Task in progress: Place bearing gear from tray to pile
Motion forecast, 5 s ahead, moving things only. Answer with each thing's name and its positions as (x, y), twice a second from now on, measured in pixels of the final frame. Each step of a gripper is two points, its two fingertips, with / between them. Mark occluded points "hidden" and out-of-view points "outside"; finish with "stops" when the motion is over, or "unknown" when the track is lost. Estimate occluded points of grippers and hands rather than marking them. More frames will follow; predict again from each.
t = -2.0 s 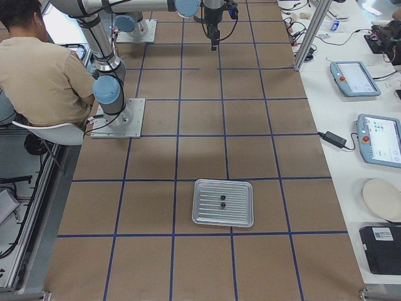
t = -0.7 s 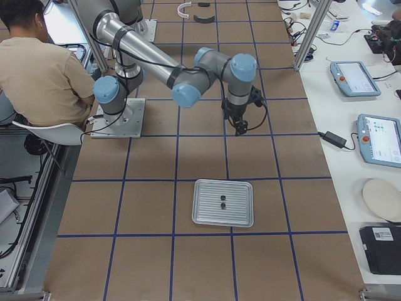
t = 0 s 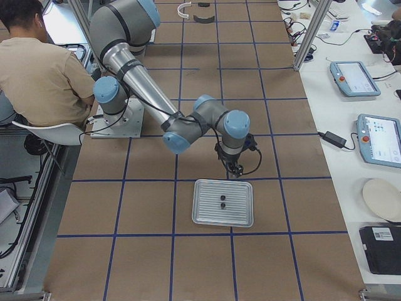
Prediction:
small black bearing gear: (223, 198) (223, 198) (223, 198) (224, 197) (225, 197) (226, 192) (225, 152) (225, 112) (224, 76) (216, 68) (210, 62)
robot's right gripper: (216, 176)/(229, 191) (214, 188)/(230, 200) (214, 191)/(230, 201) (215, 194)/(229, 202) (220, 198)/(225, 202) (223, 192)/(227, 195) (238, 151)/(241, 154) (240, 103)/(242, 106) (224, 73)/(225, 76) (215, 59)/(215, 61) (210, 56)/(210, 59)

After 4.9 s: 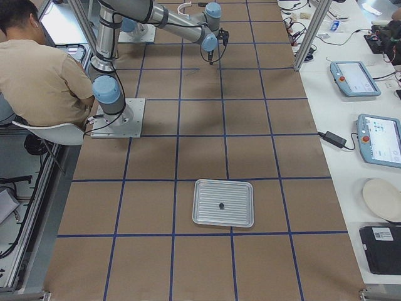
small black bearing gear: (210, 62) (210, 62) (210, 62) hidden (210, 62) (210, 62) (210, 62) (210, 62) (210, 62) (212, 56) (215, 49)
small black bearing gear: (221, 206) (221, 206) (221, 206) (221, 206) (221, 206) hidden hidden hidden (224, 211) (228, 182) (233, 147)
robot's left gripper: outside outside outside (214, 7)/(216, 15) (202, 38)/(204, 47) (203, 48)/(205, 57) (206, 56)/(208, 65) (209, 58)/(211, 67) (211, 58)/(212, 67) (212, 61)/(212, 65) (213, 59)/(214, 62)
robot's right gripper: (210, 56)/(210, 59) (216, 56)/(217, 65) (228, 73)/(228, 85) (231, 114)/(232, 129) (222, 166)/(223, 185) (218, 191)/(221, 210) (219, 196)/(222, 213) (220, 200)/(222, 212) (221, 202)/(223, 209) (226, 198)/(227, 203) (238, 159)/(239, 164)

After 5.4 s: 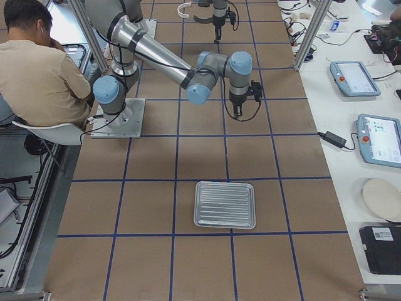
small black bearing gear: (217, 42) (214, 17) hidden hidden hidden hidden hidden hidden hidden hidden hidden
small black bearing gear: (237, 116) (221, 91) (215, 79) (210, 68) (207, 59) (207, 59) (207, 59) (207, 59) (207, 59) hidden hidden
robot's left gripper: (217, 42)/(218, 44) (215, 15)/(216, 17) (212, 6)/(212, 8) (210, 7)/(209, 9) (210, 3)/(209, 9) (212, 13)/(212, 21) (213, 35)/(215, 44) (209, 50)/(211, 59) (208, 54)/(210, 61) (209, 56)/(210, 58) (217, 34)/(217, 37)
robot's right gripper: (237, 115)/(237, 119) (219, 87)/(220, 91) (213, 66)/(214, 69) (207, 54)/(207, 57) (216, 51)/(217, 61) (227, 47)/(230, 59) (224, 34)/(227, 46) (219, 36)/(220, 48) stops

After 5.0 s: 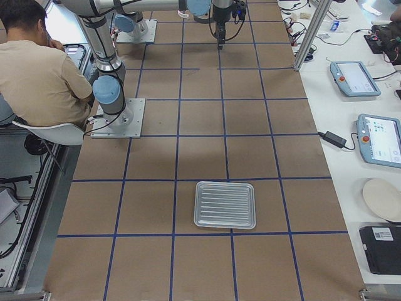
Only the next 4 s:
robot's left gripper: (217, 32)/(217, 34) (217, 5)/(217, 7) (214, 1)/(214, 3) (210, 4)/(209, 6) (208, 5)/(207, 8) outside/(211, 4) outside outside outside

